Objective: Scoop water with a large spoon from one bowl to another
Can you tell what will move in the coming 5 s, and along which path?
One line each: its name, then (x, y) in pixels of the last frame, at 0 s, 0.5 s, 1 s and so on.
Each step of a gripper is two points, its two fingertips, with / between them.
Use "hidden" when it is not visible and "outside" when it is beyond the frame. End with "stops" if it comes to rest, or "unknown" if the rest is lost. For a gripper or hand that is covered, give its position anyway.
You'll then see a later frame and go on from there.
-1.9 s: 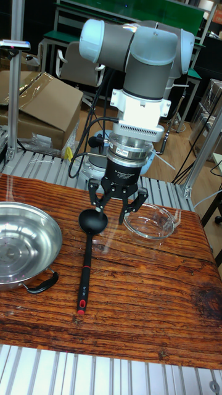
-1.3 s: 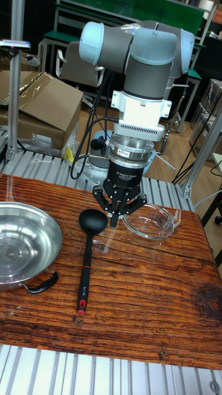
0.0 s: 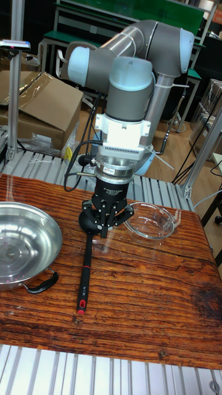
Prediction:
black two-finger gripper: (102, 237)/(105, 238) (102, 238)/(105, 239) (102, 239)/(105, 239) (102, 239)/(105, 239) (101, 239)/(104, 239) (101, 238)/(104, 239) (100, 238)/(103, 238) (99, 237)/(102, 237) (100, 232)/(103, 233) (101, 226)/(104, 227) (97, 236)/(100, 237)

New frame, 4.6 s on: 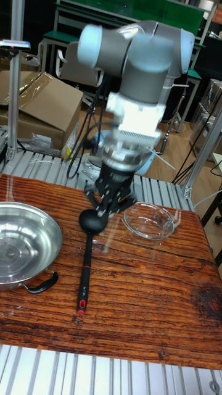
black two-finger gripper: (101, 224)/(104, 225) (96, 239)/(99, 240) (90, 253)/(93, 254) (89, 248)/(92, 249) (87, 253)/(93, 253) (84, 259)/(94, 261) (82, 266)/(95, 267) (81, 273)/(94, 274) (79, 279)/(94, 280) (78, 284)/(93, 285) (77, 285)/(92, 287)

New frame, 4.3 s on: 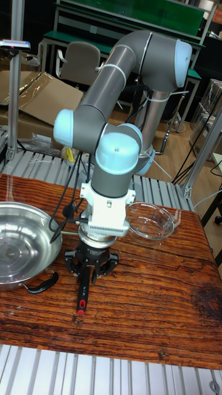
black ladle with red accents: (88, 253) (88, 253) (88, 253) (88, 253) (88, 253) (87, 254) (87, 254) (89, 249) (88, 242) (84, 234) (80, 226)
black two-finger gripper: (78, 283)/(93, 284) (77, 285)/(92, 286) (76, 286)/(91, 288) (75, 288)/(91, 290) (75, 290)/(90, 292) (75, 291)/(88, 293) (75, 290)/(87, 293) (79, 284)/(92, 287) (81, 277)/(94, 278) (81, 268)/(94, 268) (81, 260)/(95, 259)

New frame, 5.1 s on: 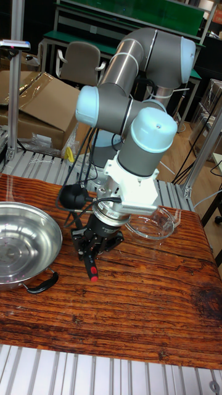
black ladle with red accents: (80, 226) (81, 226) (82, 227) (84, 228) (86, 229) (89, 216) (91, 213) (92, 213) (94, 207) (97, 197) (91, 202)
black two-finger gripper: (81, 260)/(95, 259) (83, 260)/(97, 259) (85, 261)/(99, 259) (87, 261)/(101, 259) (90, 263)/(103, 260) (95, 247)/(108, 244) (99, 243)/(111, 239) (102, 241)/(114, 237) (106, 235)/(117, 231) (111, 225)/(121, 220) (115, 227)/(123, 222)

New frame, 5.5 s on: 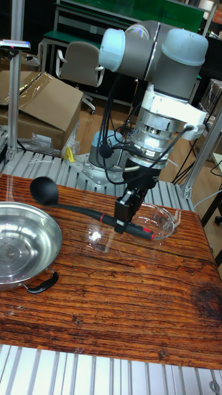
black ladle with red accents: (83, 210) (77, 219) (69, 229) (65, 234) (62, 237) (61, 237) (60, 235) (59, 233) (59, 232) (59, 231) (57, 229)
black two-finger gripper: (119, 233)/(125, 227) (118, 238)/(122, 231) (116, 244)/(119, 237) (112, 247)/(115, 240) (108, 248)/(110, 241) (105, 247)/(108, 240) (102, 245)/(105, 238) (99, 242)/(103, 236) (98, 241)/(102, 235) (97, 240)/(101, 234) (94, 239)/(99, 233)

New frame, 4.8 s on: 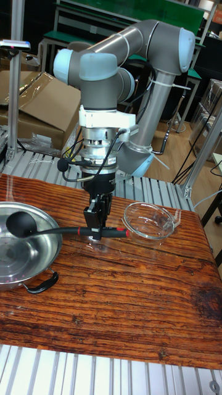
black ladle with red accents: (59, 230) (54, 227) (50, 225) (46, 223) (47, 225) (47, 227) (47, 227) (46, 225) (45, 224) (46, 226) (46, 228)
black two-finger gripper: (96, 239)/(101, 233) (90, 238)/(95, 232) (85, 236)/(90, 230) (80, 235)/(86, 229) (81, 237)/(87, 231) (83, 238)/(88, 233) (83, 238)/(88, 232) (82, 235)/(87, 229) (81, 233)/(86, 228) (80, 236)/(86, 231) (80, 239)/(86, 233)

